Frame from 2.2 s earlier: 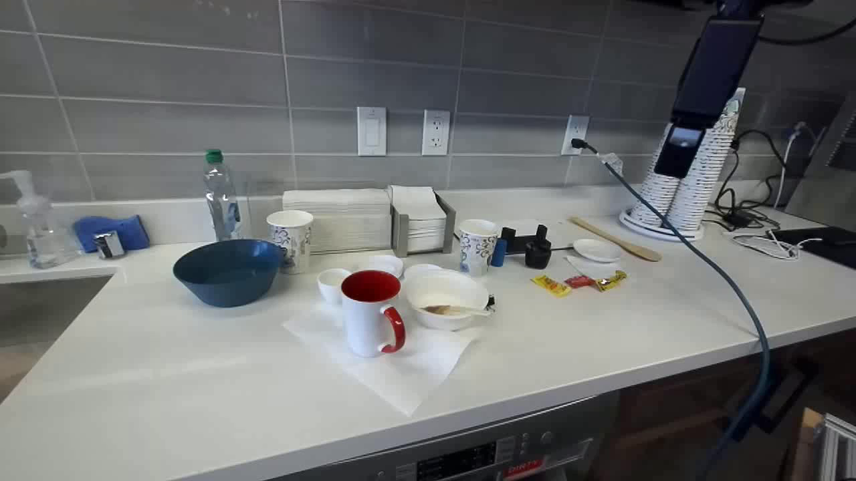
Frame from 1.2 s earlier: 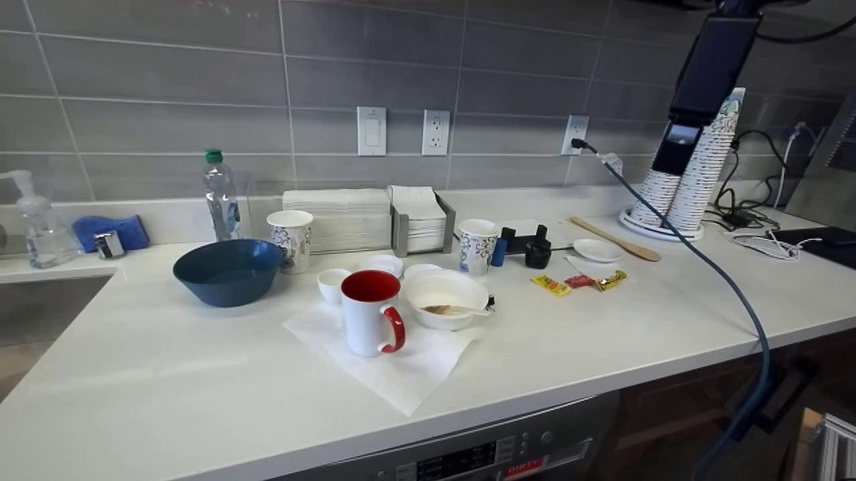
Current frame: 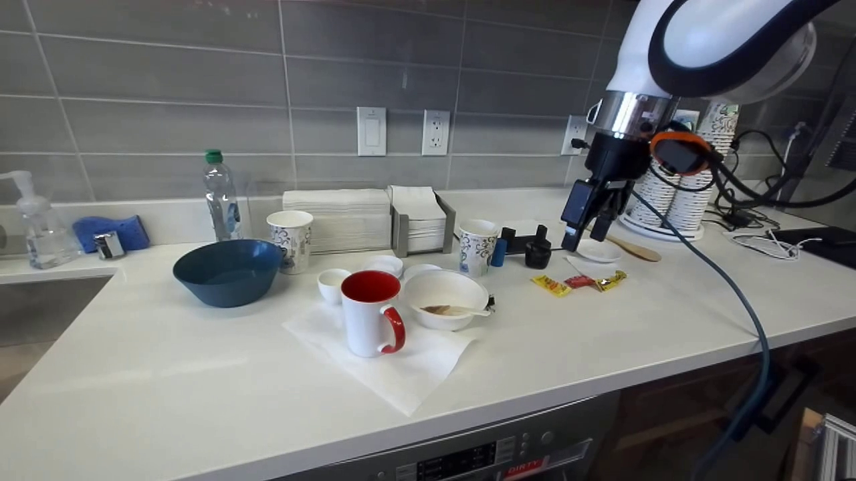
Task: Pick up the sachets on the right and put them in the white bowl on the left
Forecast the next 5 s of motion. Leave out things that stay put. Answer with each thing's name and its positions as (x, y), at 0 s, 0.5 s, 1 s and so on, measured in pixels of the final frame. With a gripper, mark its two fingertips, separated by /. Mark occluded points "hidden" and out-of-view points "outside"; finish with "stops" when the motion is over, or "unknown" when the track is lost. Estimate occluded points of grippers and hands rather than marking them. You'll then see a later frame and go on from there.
yellow sachet: (551, 285) (551, 285) (551, 285) (551, 285) (552, 285) (552, 285) (547, 281) (526, 268) (497, 254) (478, 257) (459, 261)
gripper: (596, 239)/(570, 248) (589, 254)/(561, 263) (589, 254)/(560, 263) (575, 259)/(546, 268) (566, 272)/(541, 281) (557, 282)/(546, 286) (550, 283)/(550, 284) (529, 270)/(529, 270) (493, 251)/(492, 251) (470, 247)/(469, 247) (454, 260)/(454, 260)

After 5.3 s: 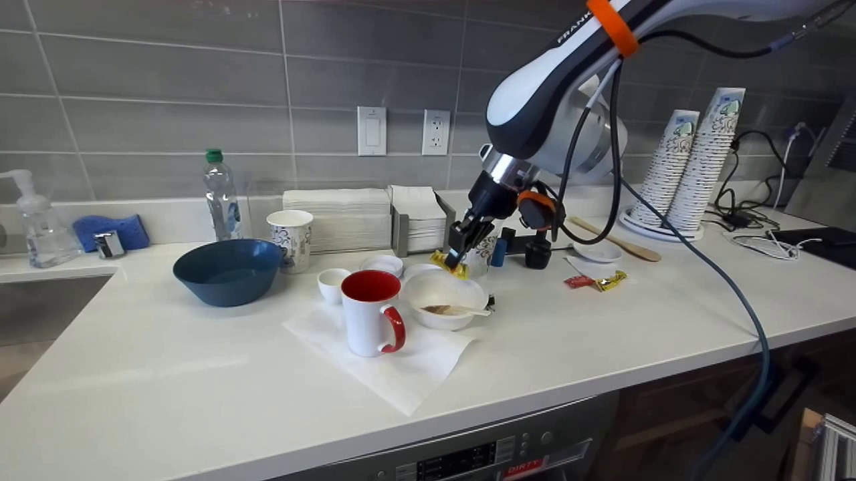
yellow sachet: (449, 263) (445, 300) stops
gold sachet: (610, 281) (610, 281) (610, 281) (610, 281) (610, 281) (610, 281) (610, 281) (610, 281) (610, 281) (600, 277) (578, 271)
gripper: (450, 266)/(450, 266) (457, 267)/(448, 271) (509, 259)/(486, 266) (595, 246)/(560, 245) (633, 258)/(589, 252) (636, 271)/(591, 266) (625, 272)/(581, 265) (617, 281)/(575, 274) (608, 284)/(567, 278) (595, 283)/(566, 278) (579, 279)/(572, 278)

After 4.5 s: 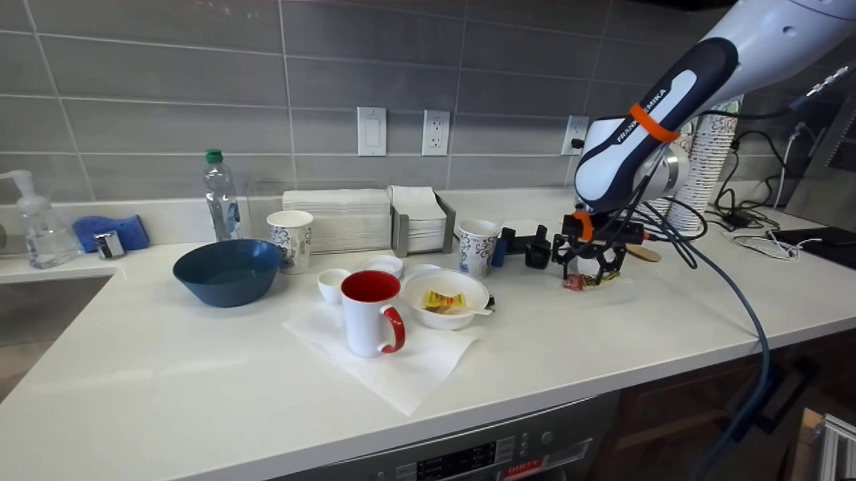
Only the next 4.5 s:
red sachet: (576, 282) (569, 276) (570, 269) (572, 262) (545, 249) (529, 243) (502, 240) (467, 248) (451, 274) (435, 300)
gold sachet: (602, 278) (579, 272) (577, 264) (576, 257) (544, 244) (524, 237) (496, 235) (466, 245) (458, 271) (451, 297)
gripper: (596, 283)/(566, 278) (580, 279)/(571, 278) (575, 280)/(574, 279) (583, 269)/(582, 269) (552, 242)/(551, 242) (532, 248)/(531, 248) (510, 247)/(509, 247) (465, 248)/(464, 248) (446, 270)/(445, 270) (449, 278)/(435, 276)

